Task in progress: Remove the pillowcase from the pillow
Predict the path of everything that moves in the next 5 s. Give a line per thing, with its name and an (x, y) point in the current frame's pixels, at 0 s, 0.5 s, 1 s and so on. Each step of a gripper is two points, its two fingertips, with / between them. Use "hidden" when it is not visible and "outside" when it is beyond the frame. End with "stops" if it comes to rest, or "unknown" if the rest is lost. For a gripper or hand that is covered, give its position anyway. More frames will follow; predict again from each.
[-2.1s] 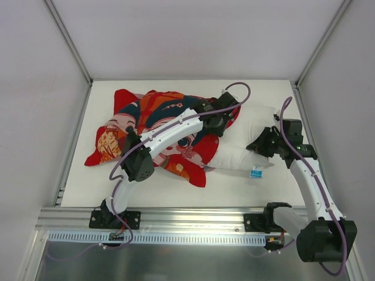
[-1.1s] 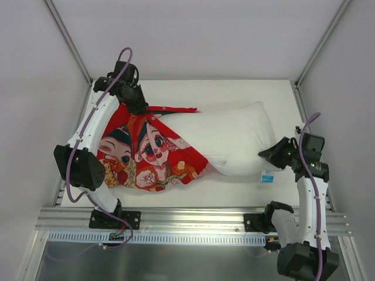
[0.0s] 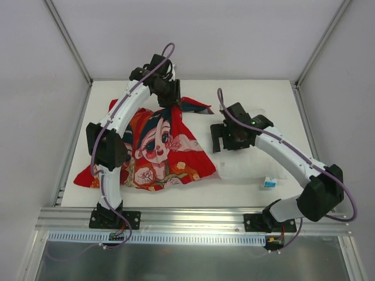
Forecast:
red patterned pillowcase: (152, 148) (159, 148) (161, 139) (173, 126) (173, 117) (163, 108) (156, 112) (151, 114) (152, 109) (147, 120) (142, 131)
white pillow: (217, 145) (221, 136) (224, 135) (233, 136) (232, 148) (186, 163) (183, 167) (183, 167) (185, 166) (196, 159) (206, 154)
robot's left gripper: (175, 108)/(182, 108) (195, 119)/(214, 127) (206, 153)/(227, 162) (209, 151)/(210, 151) (152, 130)/(153, 130) (126, 123)/(126, 123) (121, 132)/(143, 124) (172, 113)/(194, 121) (192, 126)/(193, 126) (188, 119)/(189, 119) (149, 94)/(150, 94)
robot's right gripper: (215, 151)/(234, 148) (230, 136)/(231, 136) (235, 135)/(236, 135) (247, 139)/(247, 139) (259, 135)/(259, 135) (276, 123)/(276, 123) (222, 153)/(237, 154) (218, 172)/(234, 171) (235, 180)/(253, 183) (223, 178)/(223, 178) (276, 150)/(276, 150)

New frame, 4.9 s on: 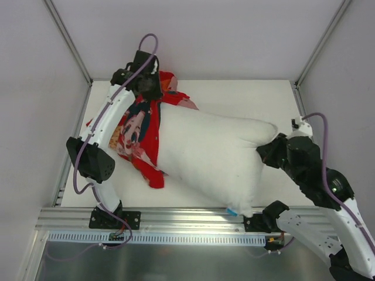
red patterned pillowcase: (144, 129) (136, 139) (156, 136) (157, 136) (163, 133) (153, 133) (133, 132) (132, 133) (128, 135) stops
white pillow: (205, 153) (212, 157) (223, 153) (224, 153) (231, 153) (232, 159) (246, 170) (243, 173) (241, 173) (247, 161) (250, 141)
robot's left gripper: (159, 98)/(160, 98) (130, 100)/(130, 99) (139, 132)/(161, 128) (142, 162)/(162, 159) (157, 156)/(158, 156) (118, 134)/(119, 133) (90, 121)/(90, 121) (93, 114)/(112, 101) (129, 133)/(150, 128) (141, 145)/(143, 144) (120, 128)/(121, 127)
robot's right gripper: (261, 148)/(261, 148) (281, 158)/(281, 158) (268, 146)/(292, 154) (242, 148)/(262, 150) (245, 158)/(245, 158) (274, 153)/(274, 153) (289, 159)/(289, 159) (259, 145)/(278, 152) (218, 172)/(236, 161) (222, 159)/(223, 159) (233, 116)/(233, 116)

